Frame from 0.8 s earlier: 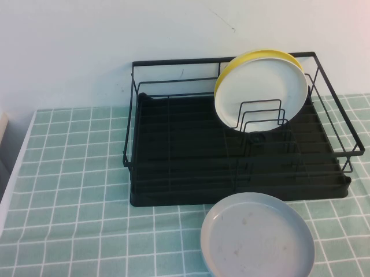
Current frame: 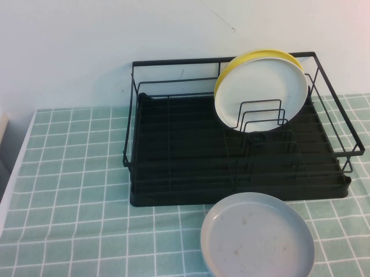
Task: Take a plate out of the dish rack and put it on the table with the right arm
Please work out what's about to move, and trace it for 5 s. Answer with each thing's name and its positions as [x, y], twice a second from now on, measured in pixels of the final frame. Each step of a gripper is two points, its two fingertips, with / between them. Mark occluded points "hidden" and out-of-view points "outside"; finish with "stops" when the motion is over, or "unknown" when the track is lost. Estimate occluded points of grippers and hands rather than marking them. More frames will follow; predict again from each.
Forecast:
white plate: [261, 95] [261, 95] [261, 95] [261, 95] [261, 95] [261, 95] [261, 95] [261, 95] [261, 95] [256, 94] [261, 53]
robot's right gripper: outside outside outside outside outside outside [343, 74]/[345, 72] [294, 82]/[302, 65] [283, 71]/[290, 55] [283, 70]/[285, 66] [285, 47]/[286, 44]

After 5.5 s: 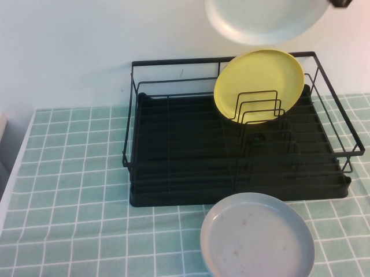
white plate: [268, 1] [343, 46] [345, 182] [302, 240] [271, 232] [260, 238] stops
robot's right gripper: outside outside outside [352, 216]/[355, 215] [319, 222]/[327, 222] [311, 216]/[333, 214] outside outside outside outside outside

